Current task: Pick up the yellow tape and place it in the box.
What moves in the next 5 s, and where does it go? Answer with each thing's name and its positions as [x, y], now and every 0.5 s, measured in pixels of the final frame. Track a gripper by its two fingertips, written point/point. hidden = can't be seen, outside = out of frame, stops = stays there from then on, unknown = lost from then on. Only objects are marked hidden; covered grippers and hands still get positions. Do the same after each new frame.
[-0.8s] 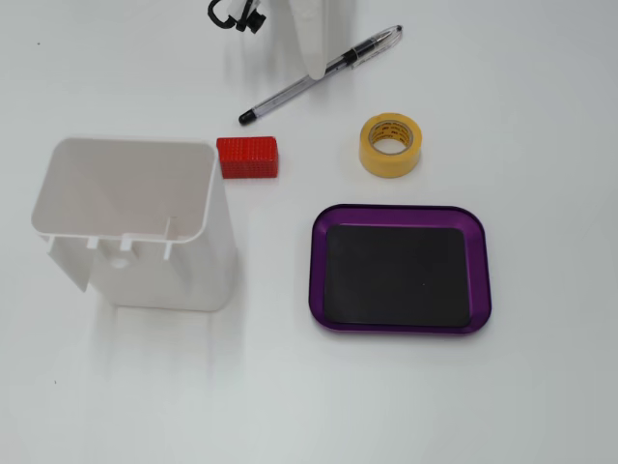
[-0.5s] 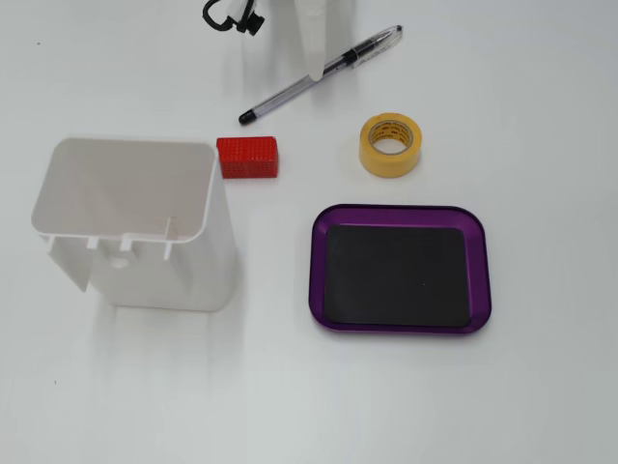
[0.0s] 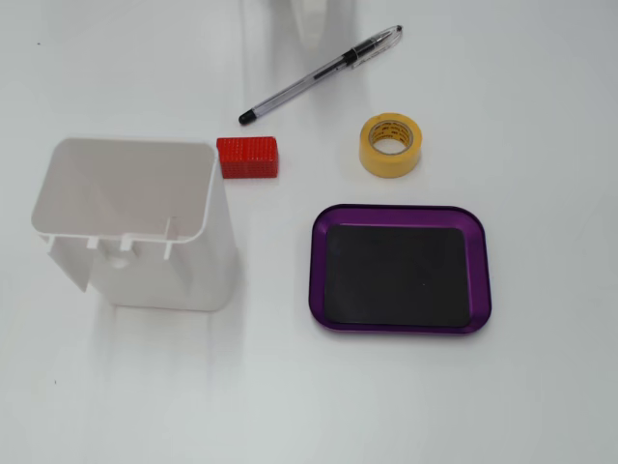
yellow tape roll: [390, 145] [390, 145] [390, 145] [389, 144] [380, 132] [400, 108] [419, 178] [421, 237] [422, 250] [422, 255] [422, 255]
white robot gripper: [312, 49]/[309, 45] [407, 68]/[377, 49] [413, 109]/[383, 81] [393, 130]/[369, 99] [373, 129]/[359, 105] [391, 106]/[385, 95] [410, 175]/[403, 161] [412, 228]/[407, 213] outside outside [300, 82]/[298, 75]

